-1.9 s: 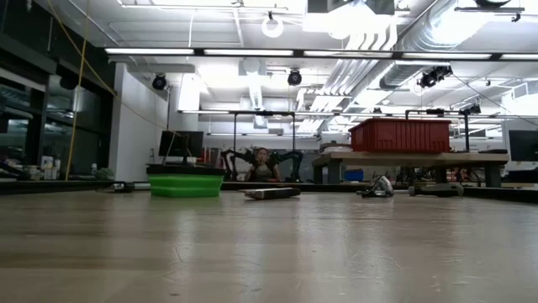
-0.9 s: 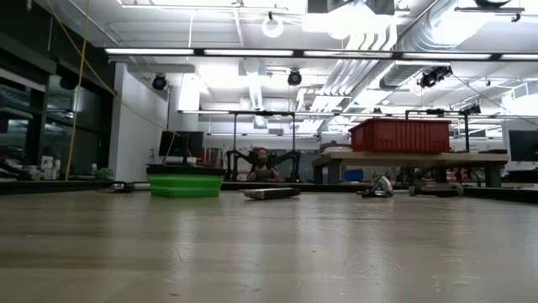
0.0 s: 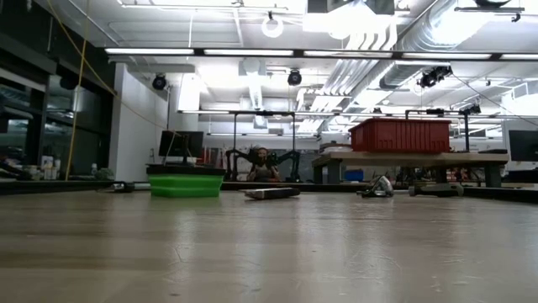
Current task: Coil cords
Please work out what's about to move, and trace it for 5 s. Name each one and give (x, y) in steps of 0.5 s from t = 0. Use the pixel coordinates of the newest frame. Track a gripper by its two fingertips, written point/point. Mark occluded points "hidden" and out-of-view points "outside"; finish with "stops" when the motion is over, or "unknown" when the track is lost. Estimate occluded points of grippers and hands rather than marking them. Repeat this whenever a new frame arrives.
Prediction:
spool of blue cord: hidden hidden hidden hidden hidden hidden hidden (327, 67) (310, 108) (292, 149) (275, 190)
left gripper: outside outside outside outside outside outside outside (208, 5)/(207, 8) (204, 43)/(202, 53) (200, 81)/(197, 97) (195, 120)/(192, 141)
right gripper: outside outside outside outside outside outside outside (324, 51)/(331, 60) (313, 79)/(321, 97) (302, 107)/(311, 134) (291, 136)/(301, 171)

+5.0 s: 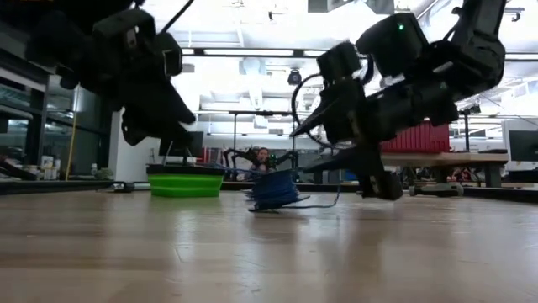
left gripper: (195, 120)/(192, 141) (172, 109)/(171, 126) (158, 116)/(156, 128) (167, 130)/(165, 134) (163, 142)/(161, 146) (163, 143)/(161, 147) (142, 146)/(140, 151) (136, 98)/(135, 102) (134, 69)/(133, 74) stops
right gripper: (291, 136)/(301, 171) (355, 136)/(367, 162) (388, 120)/(396, 130) (380, 103)/(383, 107) (396, 137)/(398, 141) (406, 161)/(408, 165) (408, 105)/(409, 109) (410, 84)/(411, 88) stops

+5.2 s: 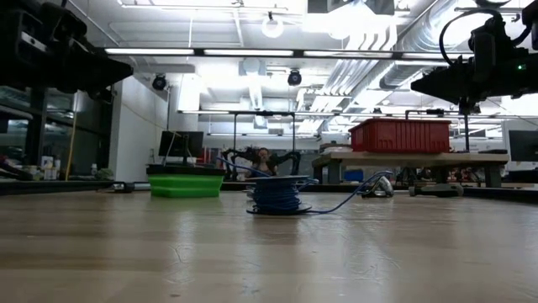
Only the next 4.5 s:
right gripper: (410, 85)/(411, 89) (413, 78)/(414, 83) (416, 74)/(417, 79) stops

